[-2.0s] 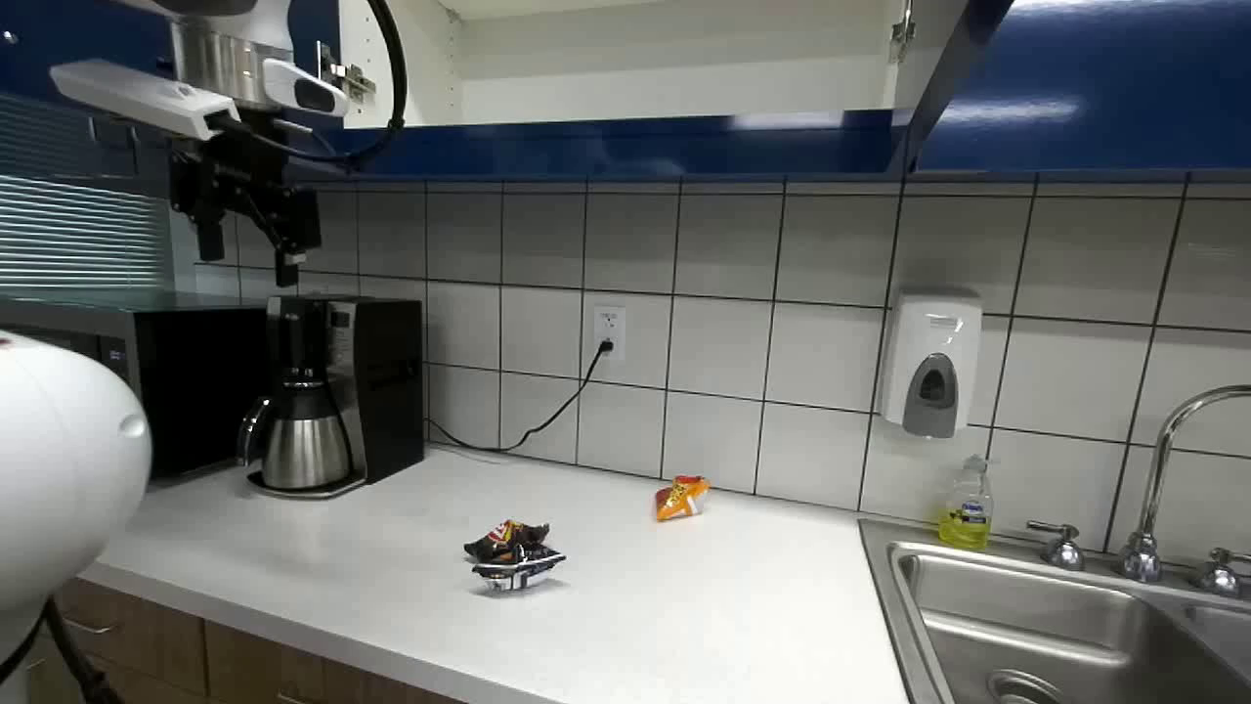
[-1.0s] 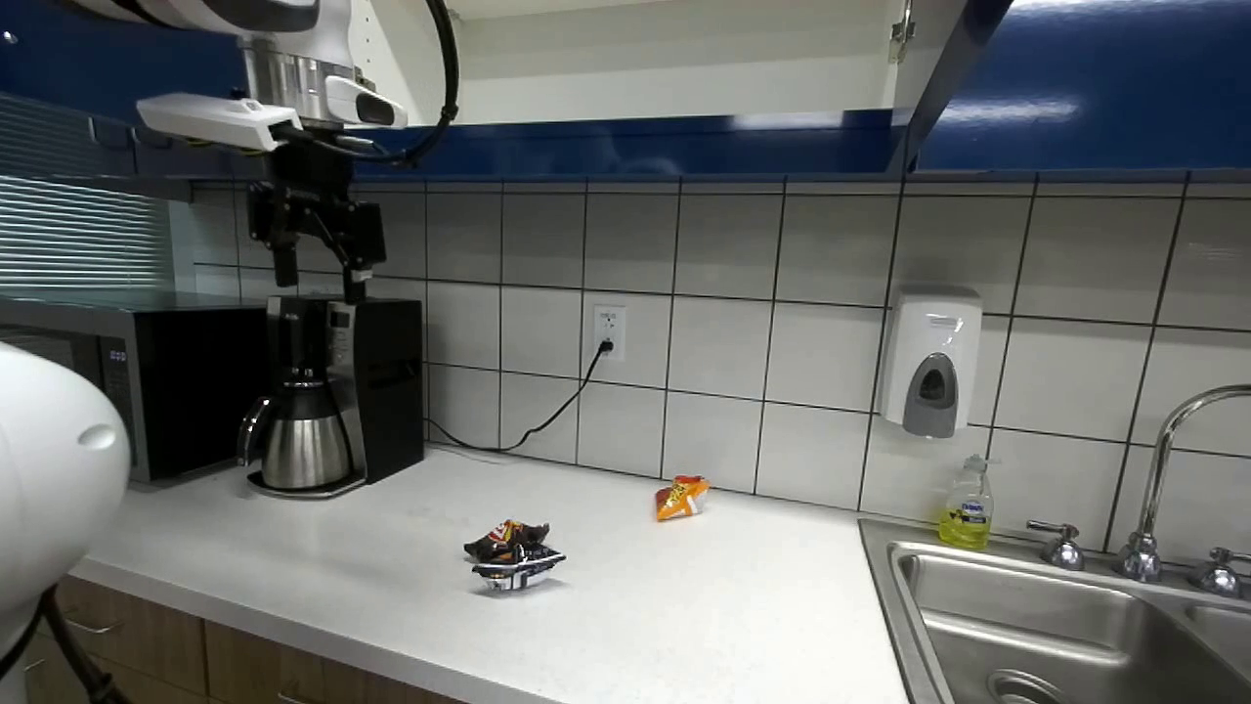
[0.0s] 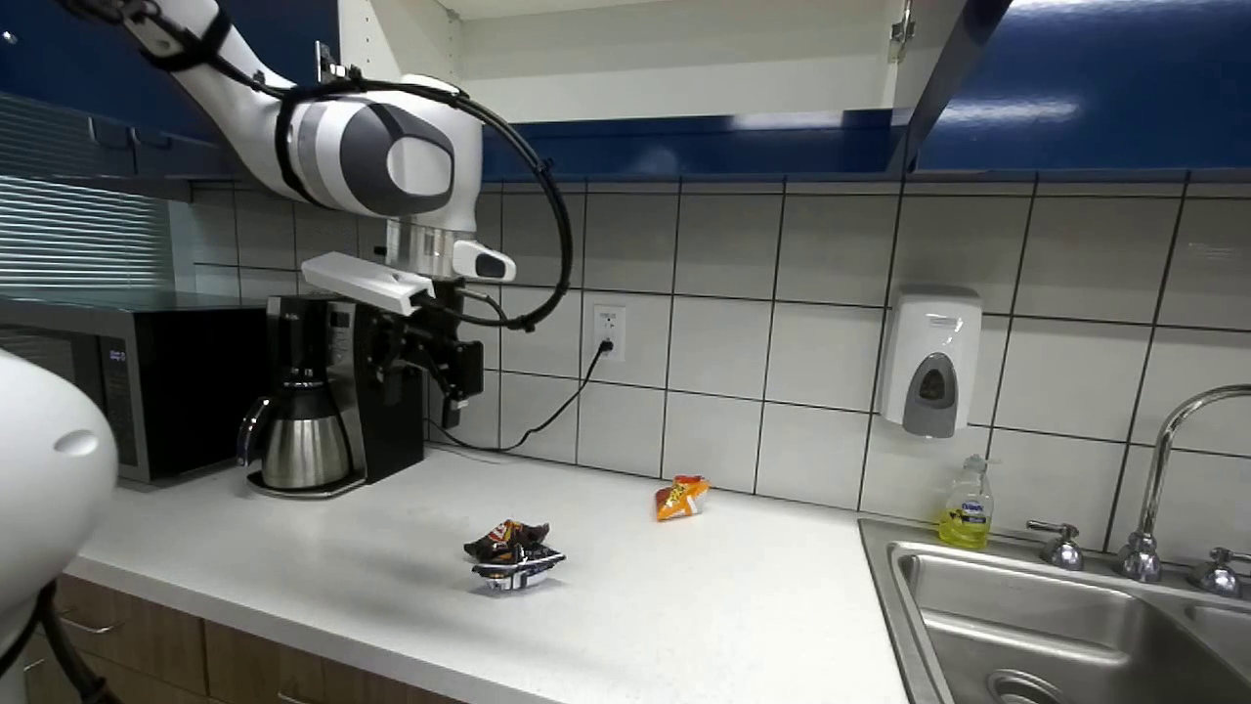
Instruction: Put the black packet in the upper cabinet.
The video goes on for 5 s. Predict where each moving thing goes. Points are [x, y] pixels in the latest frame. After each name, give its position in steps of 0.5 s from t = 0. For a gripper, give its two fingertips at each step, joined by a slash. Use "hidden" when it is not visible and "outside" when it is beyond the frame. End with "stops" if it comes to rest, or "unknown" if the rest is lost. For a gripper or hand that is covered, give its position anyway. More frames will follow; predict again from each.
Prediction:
gripper: [451, 425]/[393, 404] [486, 468]/[426, 449] [513, 492]/[452, 476] [535, 499]/[475, 488] [541, 513]/[481, 506] [539, 522]/[477, 520] [539, 527]/[477, 528] [536, 532]/[474, 533] [537, 533]/[476, 534] [526, 541]/[486, 542] [508, 547]/[504, 547]

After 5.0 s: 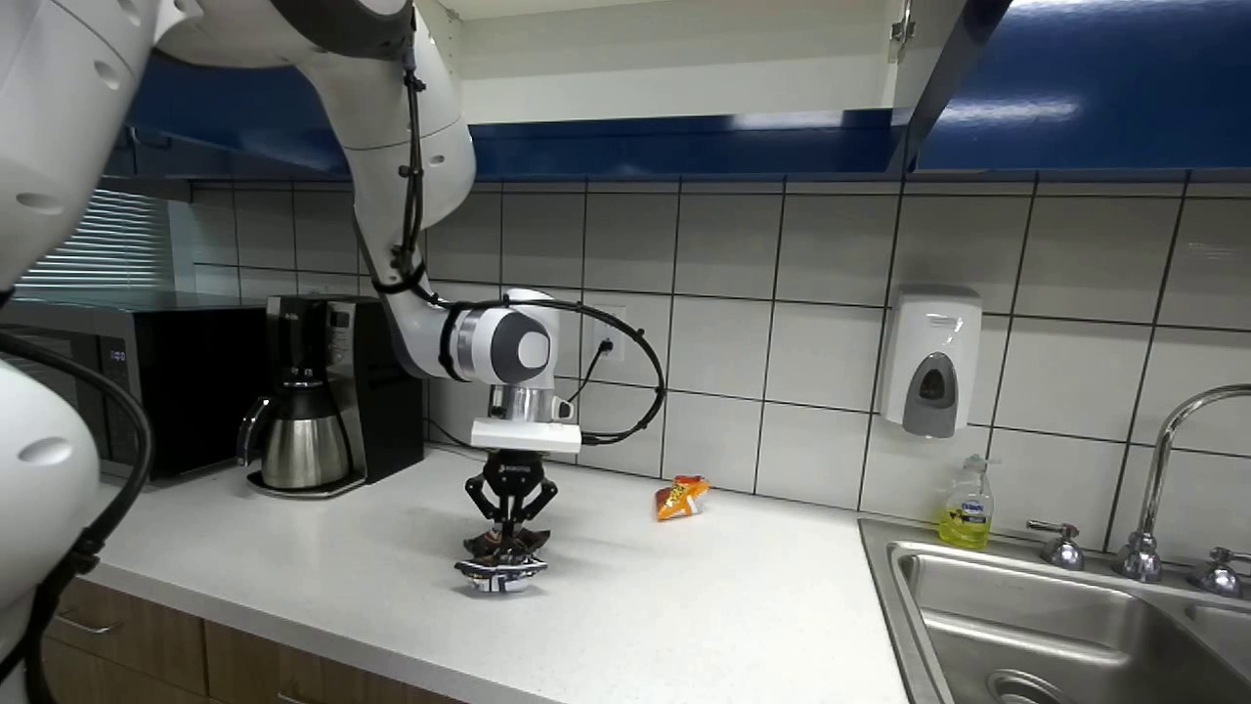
black snack packet: [502, 559] [503, 553] [482, 517] [455, 482] [422, 431] [380, 309] [347, 162] [357, 75] [404, 42] [457, 40] [493, 60]
gripper: [508, 547]/[504, 547] [509, 543]/[508, 543] [485, 507]/[484, 507] [459, 468]/[458, 468] [422, 424]/[422, 424] [374, 300]/[374, 300] [340, 149]/[339, 149] [344, 59]/[343, 59] [397, 21]/[397, 21] [453, 29]/[452, 29] [494, 48]/[493, 48]

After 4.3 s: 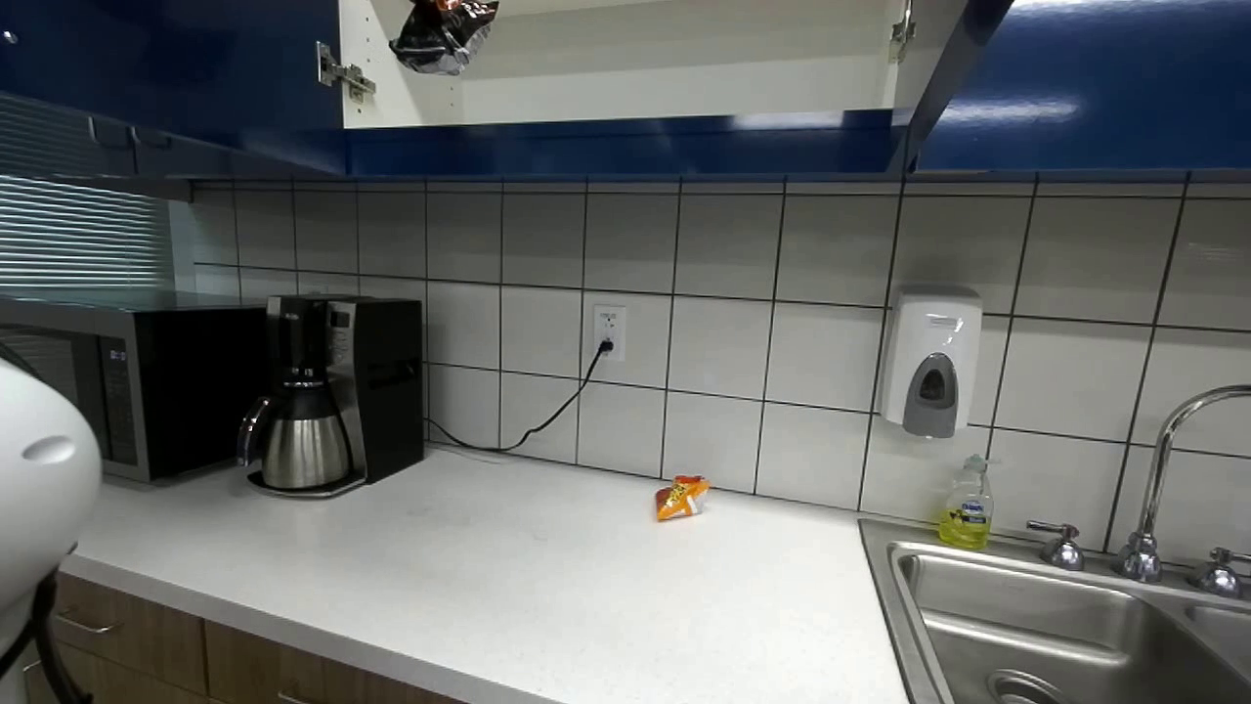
black snack packet: [446, 33] [481, 53] [516, 73] [543, 90] [551, 102] [557, 111] stops
gripper: [436, 22]/[436, 22] [481, 41]/[480, 41] [519, 66]/[518, 66] [537, 86]/[537, 86] [547, 96]/[546, 96] [566, 98]/[540, 98] [572, 86]/[530, 86] [566, 72]/[524, 72] [552, 40]/[508, 41] [515, 15]/[468, 16] [442, 32]/[385, 24]

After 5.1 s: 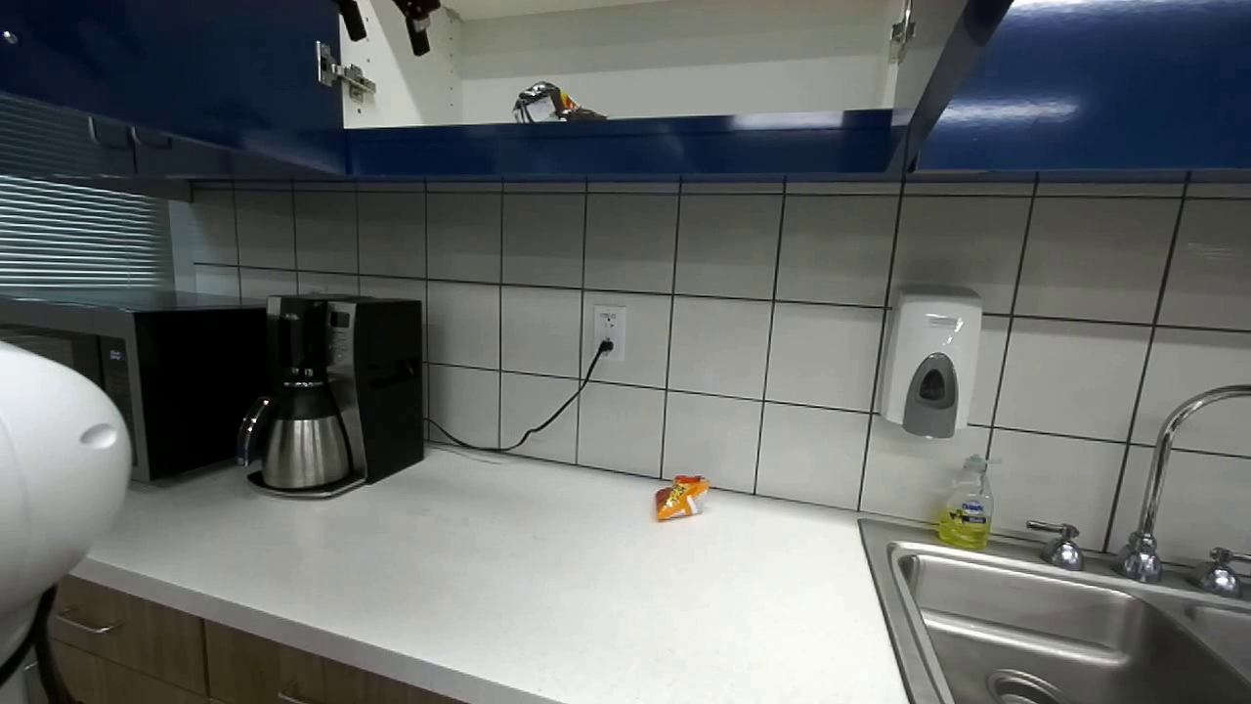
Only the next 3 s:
gripper: [425, 51]/[364, 39] [403, 106]/[338, 95] [420, 191]/[354, 175] [435, 287]/[369, 268] [433, 338]/[369, 317] [426, 365]/[362, 343] [426, 367]/[362, 345]

